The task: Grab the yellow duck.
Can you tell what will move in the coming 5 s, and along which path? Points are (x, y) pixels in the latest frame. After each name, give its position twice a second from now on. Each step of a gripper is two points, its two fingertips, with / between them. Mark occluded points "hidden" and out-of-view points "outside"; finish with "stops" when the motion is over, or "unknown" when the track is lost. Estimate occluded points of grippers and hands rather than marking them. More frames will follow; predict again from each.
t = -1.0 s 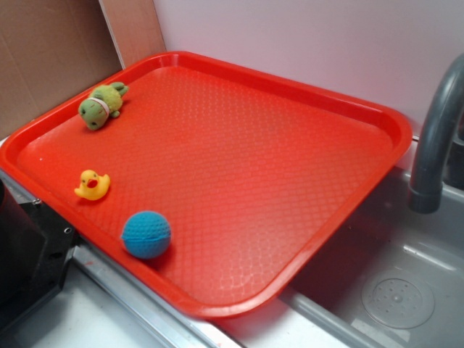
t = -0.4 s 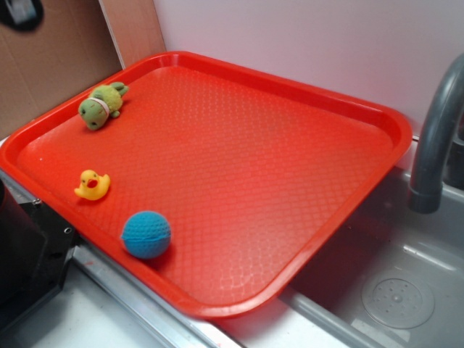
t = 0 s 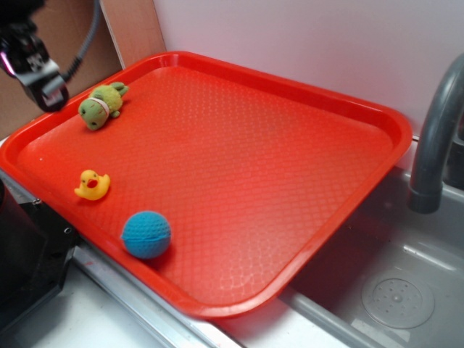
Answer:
yellow rubber duck: (92, 186) (92, 186) (95, 186) (98, 186) (101, 186) (128, 182) (145, 186) (158, 170) (179, 167) stops
robot's right gripper: (31, 69)/(61, 94) (62, 108)/(86, 137) (65, 135)/(87, 163) (89, 165)/(108, 195) (101, 176)/(120, 209) (87, 168)/(109, 198) (119, 170)/(139, 201) (156, 183)/(173, 207) (147, 173)/(156, 185) (125, 110)/(134, 117) (166, 145)/(184, 168)

